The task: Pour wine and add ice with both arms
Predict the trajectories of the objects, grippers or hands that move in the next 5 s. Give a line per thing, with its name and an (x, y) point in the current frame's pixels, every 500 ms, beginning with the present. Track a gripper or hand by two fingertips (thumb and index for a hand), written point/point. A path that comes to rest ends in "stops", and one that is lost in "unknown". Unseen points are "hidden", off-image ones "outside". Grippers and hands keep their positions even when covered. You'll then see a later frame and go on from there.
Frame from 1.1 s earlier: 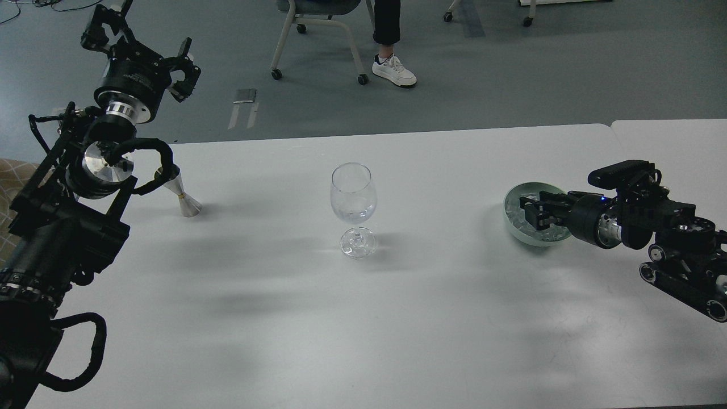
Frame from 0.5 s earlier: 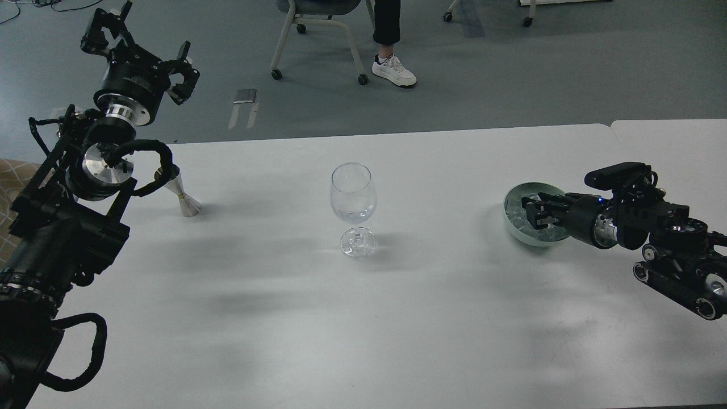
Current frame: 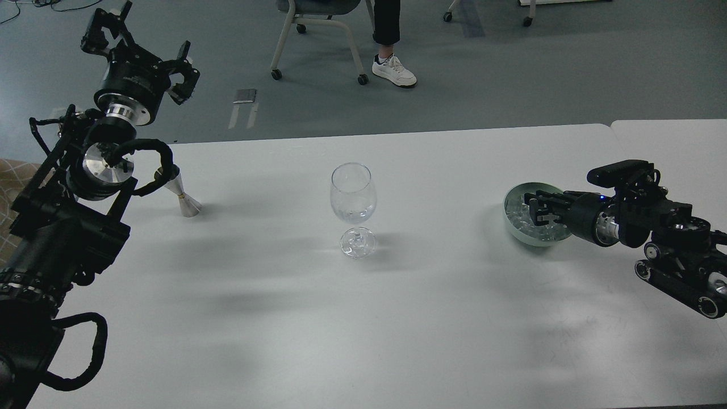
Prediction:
clear ice cube: (528, 207) (521, 149) (466, 120) (386, 130) (357, 153) (345, 158) (346, 160) (346, 165) (356, 210) stops
left robot hand: (187, 42)/(129, 2) (187, 39)/(129, 1) (182, 37)/(123, 0) (172, 36)/(111, 0) (170, 36)/(108, 0) (163, 35)/(99, 0) (159, 35)/(96, 0) (159, 34)/(94, 0) (159, 36)/(95, 0) (162, 42)/(101, 2) (167, 48)/(106, 5)
right robot hand: (533, 210)/(526, 198) (527, 153)/(518, 140) (473, 125)/(462, 112) (393, 135)/(380, 121) (365, 156)/(351, 143) (351, 159)/(339, 148) (352, 161)/(340, 150) (354, 164)/(342, 150) (350, 137)/(338, 120) (346, 77)/(334, 55) outside
robot's left gripper: (129, 5)/(183, 41) (128, 1)/(183, 37) outside/(173, 35) outside/(168, 36) outside/(167, 36) outside/(156, 35) outside/(154, 35) outside/(154, 34) outside/(153, 33) (103, 7)/(159, 44) (106, 9)/(162, 47)
robot's right gripper: (531, 201)/(531, 201) (546, 157)/(546, 157) (452, 100)/(452, 100) (384, 124)/(384, 124) (355, 145)/(355, 145) (341, 148)/(342, 148) (339, 153)/(347, 148) (339, 154)/(357, 144) (330, 152)/(368, 131) outside outside

